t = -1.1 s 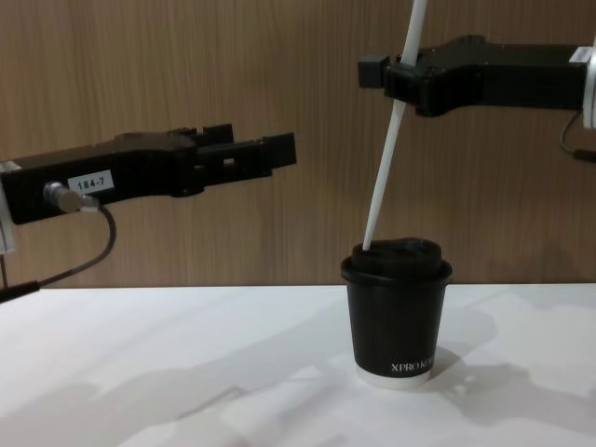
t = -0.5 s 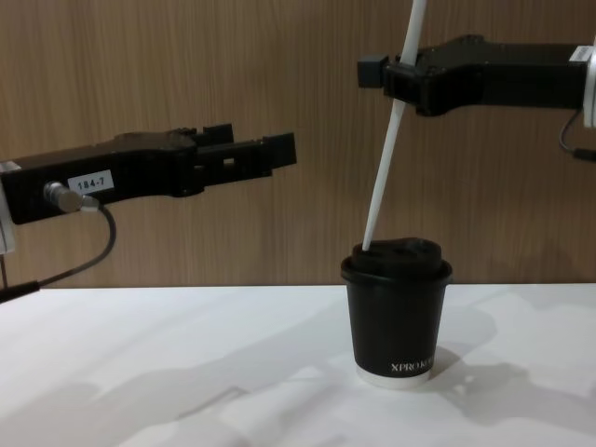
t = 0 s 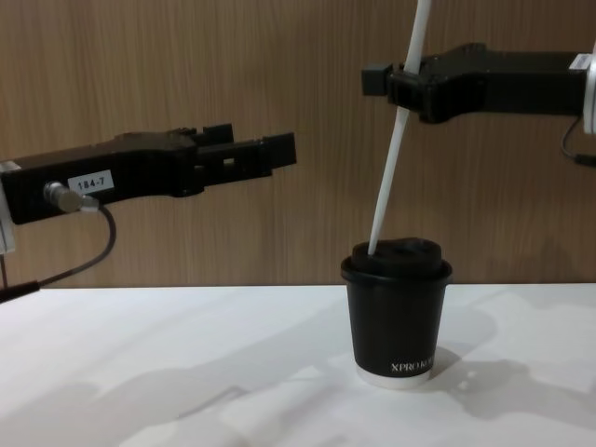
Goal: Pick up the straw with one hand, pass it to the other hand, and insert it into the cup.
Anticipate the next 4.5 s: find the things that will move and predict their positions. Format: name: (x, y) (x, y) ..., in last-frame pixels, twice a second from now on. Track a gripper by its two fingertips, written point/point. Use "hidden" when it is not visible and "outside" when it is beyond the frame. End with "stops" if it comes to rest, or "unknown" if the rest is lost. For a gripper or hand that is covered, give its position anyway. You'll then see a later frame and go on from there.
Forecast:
white straw: (399, 127) (398, 134) (394, 141) (386, 183) (377, 235) (380, 243) (404, 236) (426, 230) stops
black paper cup with lid: (396, 309) (396, 309) (396, 309) (396, 309) (396, 309) (398, 308) (417, 298) (434, 290) (439, 289) (439, 289)
left gripper: (292, 149)/(230, 137) (292, 149)/(230, 137) (292, 149)/(230, 137) (292, 149)/(230, 137) (292, 149)/(230, 137) (293, 148)/(231, 136) (308, 124)/(244, 111) (328, 94)/(261, 80) (339, 82)/(271, 66) (343, 79)/(273, 63)
right gripper: (365, 83)/(371, 76) (364, 91)/(370, 84) (360, 98)/(366, 92) (350, 106)/(370, 90) (339, 115)/(377, 86) (353, 110)/(403, 82) (389, 106)/(450, 82) (425, 103)/(494, 85) (429, 90)/(500, 74) (415, 75)/(485, 61)

